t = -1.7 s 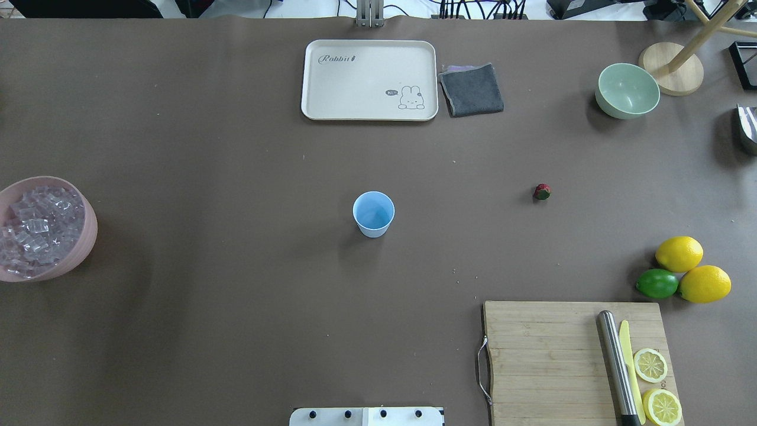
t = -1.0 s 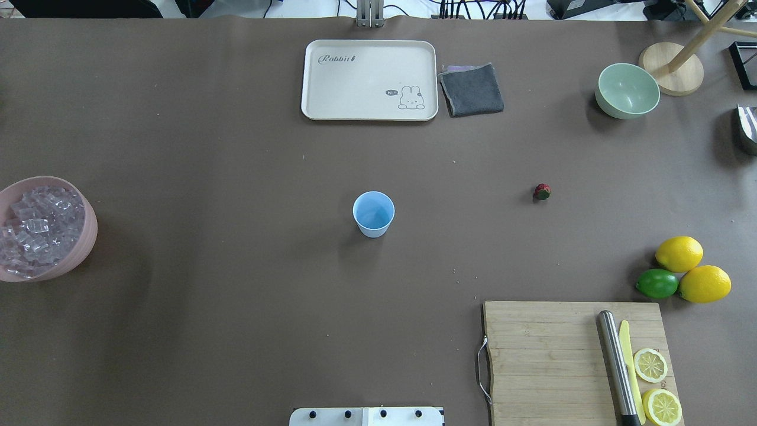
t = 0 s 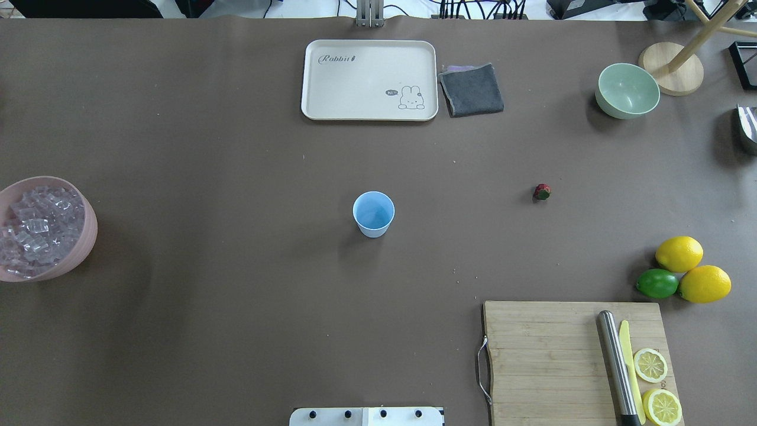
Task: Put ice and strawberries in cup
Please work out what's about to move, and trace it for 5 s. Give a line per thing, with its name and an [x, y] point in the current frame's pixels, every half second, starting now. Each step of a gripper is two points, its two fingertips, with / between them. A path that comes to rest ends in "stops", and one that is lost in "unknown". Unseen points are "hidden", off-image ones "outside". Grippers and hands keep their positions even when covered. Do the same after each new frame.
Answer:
robot's left gripper: outside outside outside outside outside outside outside/[16, 181] [8, 199]/[47, 217] [38, 218]/[72, 240] [31, 212]/[59, 240] [9, 210]/[38, 239]

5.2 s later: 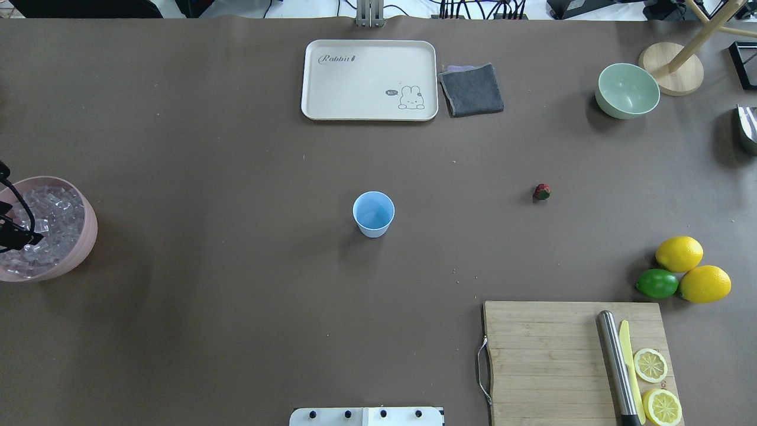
clear ice cube: [37, 241] [37, 241] [37, 242] [39, 244] [44, 246] [45, 246] [43, 240] [45, 236] [50, 226] [109, 179] [172, 140]
clear ice cube: [37, 226] [37, 226] [36, 226] [34, 227] [32, 231] [31, 234] [28, 239] stops
robot's left gripper: [10, 211]/[38, 239] [15, 210]/[43, 237] [16, 211]/[43, 239] [16, 214]/[43, 242] [22, 220]/[48, 247] [25, 223]/[48, 247] [36, 230]/[46, 241] [41, 230]/[48, 236] [40, 224]/[46, 231] [48, 185]/[56, 192] [168, 144]/[177, 148]

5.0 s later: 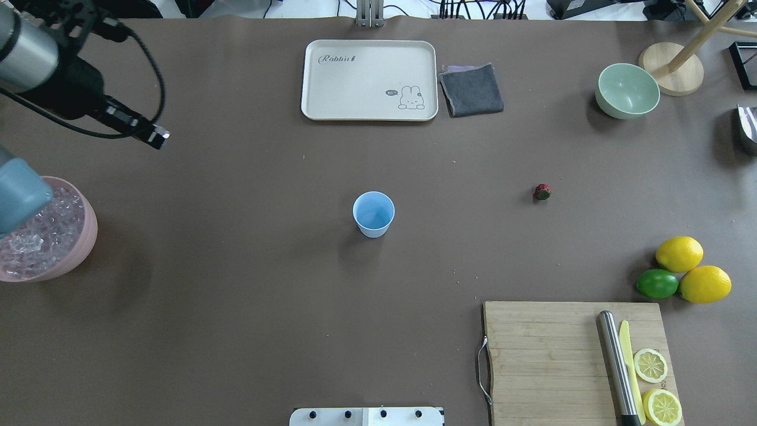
clear ice cube: [162, 137] [267, 170] [344, 194] [361, 200] [377, 205] [373, 221] stops
robot's left gripper: [150, 140]/[160, 145] [288, 189]/[299, 192] [335, 194]/[346, 197] [353, 195]/[364, 198] [361, 199]/[372, 202] [364, 201]/[377, 204] [340, 186]/[385, 194] [227, 145]/[271, 157] [62, 136]/[102, 159] outside/[26, 204] outside/[23, 218]

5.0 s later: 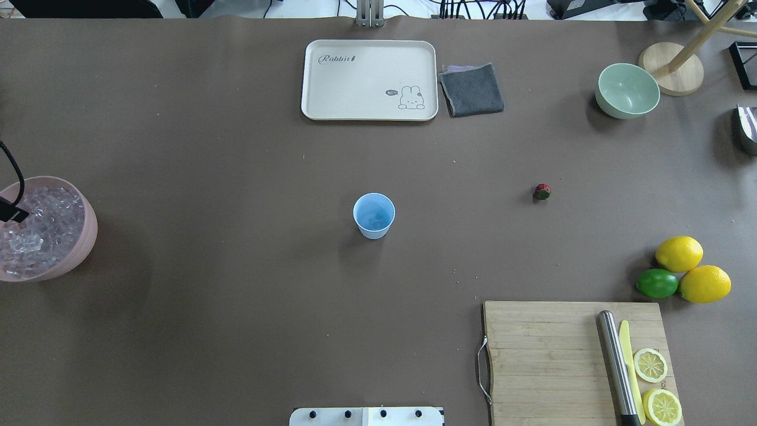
clear ice cube: [26, 243] [26, 243] [31, 246] [33, 248] [33, 248] [34, 248] [39, 249] [42, 244] [48, 178] [196, 177] [313, 198]
robot's left gripper: outside/[22, 218] outside/[26, 233] [9, 220]/[34, 243] [19, 223]/[40, 244] [24, 229]/[41, 247] [31, 236]/[40, 246] [36, 238]/[44, 247] [39, 234]/[47, 243] [37, 169]/[47, 179] [181, 153]/[195, 159] [318, 196]/[332, 201]

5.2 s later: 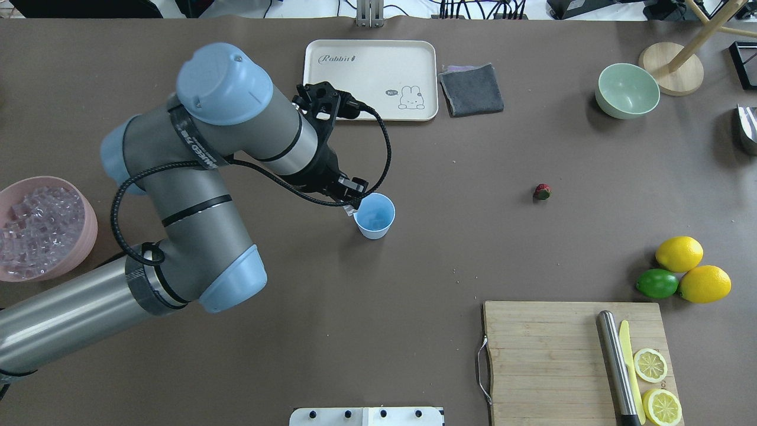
clear ice cube: [351, 208] [374, 217] stops
robot's left gripper: [343, 198]/[357, 203] [362, 211]/[376, 216] [368, 212]/[382, 217] [365, 205]/[378, 210] [356, 199]/[388, 207] [252, 152]/[297, 167] [43, 122]/[80, 150] outside/[3, 167] outside/[18, 184] [17, 180]/[44, 208] [39, 194]/[66, 221]

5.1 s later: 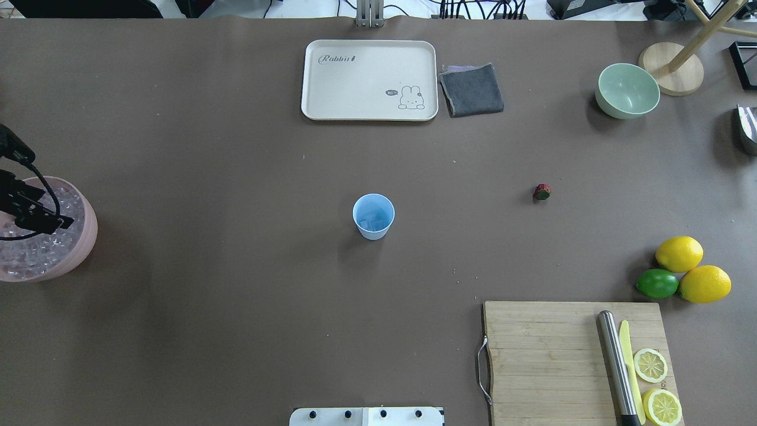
clear ice cube: [73, 215] [75, 213] [77, 211] [78, 210] [78, 206] [76, 207] [61, 206] [42, 195] [84, 171] [228, 152] [358, 193]
robot's left gripper: [42, 196]/[69, 223] [47, 200]/[73, 226] [55, 195]/[81, 220] [55, 195]/[81, 220] [67, 202]/[81, 215] [70, 207]/[77, 214] [61, 208]/[68, 214] [23, 205]/[29, 212] [49, 163]/[56, 169] [230, 162]/[240, 167] [351, 199]/[362, 203]

